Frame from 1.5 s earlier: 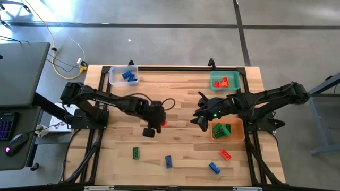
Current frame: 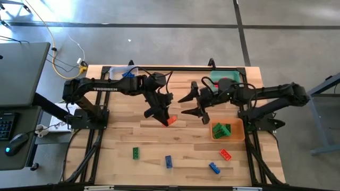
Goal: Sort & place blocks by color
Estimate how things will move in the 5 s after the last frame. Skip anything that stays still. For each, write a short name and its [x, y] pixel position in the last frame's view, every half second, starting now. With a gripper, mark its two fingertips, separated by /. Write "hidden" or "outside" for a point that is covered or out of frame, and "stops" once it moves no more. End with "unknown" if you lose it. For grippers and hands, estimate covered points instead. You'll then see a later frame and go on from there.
red-orange toy brick: [170, 121] [171, 120] [172, 118] [172, 118] [173, 114] [173, 107] [176, 97] hidden hidden hidden hidden
robot's left gripper: [170, 124]/[168, 126] [170, 124]/[168, 125] [171, 122]/[169, 124] [173, 120]/[171, 122] [176, 116]/[173, 119] [173, 101]/[170, 104] [171, 84]/[169, 88] [163, 73]/[164, 79] [160, 70]/[161, 77] [157, 65]/[159, 72] [156, 62]/[158, 69]
robot's right gripper: [181, 111]/[178, 102] [175, 120]/[171, 111] [174, 123]/[169, 114] [172, 120]/[171, 117] [172, 117]/[171, 114] [172, 109]/[171, 106] [173, 96]/[174, 94] [183, 89]/[185, 87] [199, 84]/[201, 83] [218, 80]/[220, 80] [230, 82]/[232, 82]

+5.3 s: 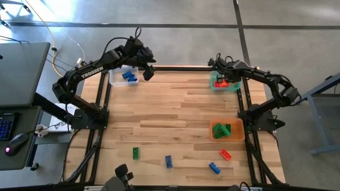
red-orange toy brick: [225, 81] [230, 83] [231, 84] hidden [231, 84] stops
blue toy brick: [215, 168] [215, 168] [215, 168] [215, 168] [215, 168] [215, 168] hidden hidden hidden hidden [199, 147]
robot's left gripper: [156, 62]/[158, 69] [153, 66]/[155, 73] [150, 64]/[152, 71] [149, 63]/[151, 70] [149, 63]/[151, 70] [149, 64]/[152, 71] [150, 69]/[154, 75] [150, 70]/[154, 76] stops
robot's right gripper: [232, 79]/[234, 79] [229, 80]/[234, 80] [219, 88]/[225, 88] [209, 112]/[216, 111] [206, 132]/[212, 131] [210, 150]/[216, 149] [212, 161]/[217, 159] [212, 167]/[218, 165] [212, 172]/[218, 169] [215, 173]/[218, 171] [202, 158]/[204, 157]

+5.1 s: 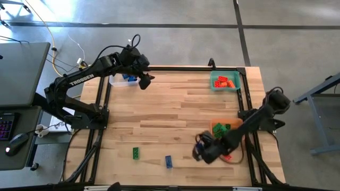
blue toy brick: [199, 147] [186, 120] [172, 92] [171, 79] [172, 73] [173, 70] [174, 69] [172, 68] hidden hidden [125, 72]
robot's left gripper: [151, 71]/[154, 77] [153, 67]/[155, 74] [152, 65]/[153, 73] [159, 67]/[158, 76] [167, 66]/[166, 74] [175, 68]/[173, 75] [178, 69]/[178, 72] [177, 69]/[177, 71] [166, 67]/[166, 69] [138, 62]/[139, 63] [127, 68]/[129, 69]
robot's right gripper: [199, 152]/[201, 151] [183, 122]/[185, 121] [169, 95]/[170, 94] [168, 80]/[168, 79] [169, 76]/[169, 74] [169, 74]/[170, 73] [170, 74]/[170, 73] [170, 74]/[171, 71] [170, 73]/[173, 69] [169, 79]/[171, 75] [168, 80]/[170, 77]

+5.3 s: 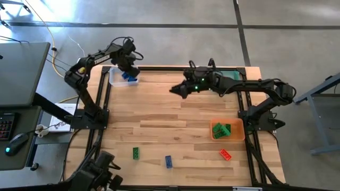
red toy brick: [225, 154] [225, 154] [225, 154] [225, 154] hidden [224, 154] hidden hidden hidden [193, 129] [191, 100]
robot's left gripper: [128, 72]/[129, 73] [125, 74]/[128, 77] [124, 74]/[129, 77] [129, 72]/[135, 75] [135, 75]/[140, 79] [139, 81]/[144, 85] [140, 84]/[145, 88] [140, 84]/[145, 88] [140, 83]/[145, 88] [137, 76]/[141, 82] [137, 75]/[141, 81]
robot's right gripper: [169, 91]/[172, 88] [173, 117]/[175, 114] [191, 142]/[195, 137] [210, 154]/[214, 148] [221, 157]/[225, 151] [224, 159]/[229, 152] [224, 161]/[230, 154] [224, 162]/[229, 156] [220, 163]/[222, 160] [197, 146]/[200, 144] [189, 106]/[192, 104]

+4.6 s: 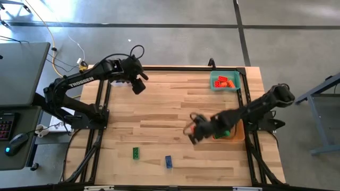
red toy brick: [193, 129] [191, 93] [200, 75] [216, 79] [223, 82] stops
robot's left gripper: [137, 75]/[141, 81] [137, 75]/[141, 82] [137, 76]/[141, 82] [140, 84]/[145, 88] [143, 96]/[148, 99] [140, 107]/[146, 110] [135, 116]/[141, 117] [130, 130]/[139, 132] [130, 145]/[139, 145] [132, 152]/[141, 151] [132, 152]/[140, 152]
robot's right gripper: [194, 138]/[197, 136] [189, 100]/[192, 99] [199, 79]/[202, 78] [215, 75]/[218, 74] [220, 81]/[223, 79] [219, 81]/[225, 77] [219, 81]/[224, 76] [218, 80]/[223, 75] [217, 80]/[222, 75] stops

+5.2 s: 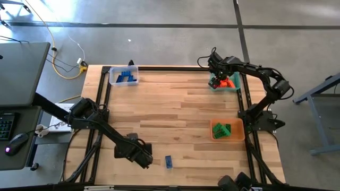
robot's left gripper: [130, 152]/[139, 151] [132, 156]/[140, 156] [134, 156]/[138, 156] [137, 139]/[140, 141] [147, 114]/[149, 116] [157, 105]/[158, 108] [164, 101]/[164, 104] [171, 97]/[170, 100] [172, 96]/[171, 99] [173, 95]/[172, 97] [173, 93]/[172, 97]
robot's right gripper: [216, 82]/[221, 77] [216, 82]/[221, 77] [214, 85]/[219, 80] [208, 87]/[213, 83] [199, 83]/[204, 80] [186, 87]/[189, 83] [178, 85]/[179, 80] [173, 83]/[175, 77] [168, 89]/[169, 84] [168, 92]/[170, 87] [169, 91]/[170, 89]

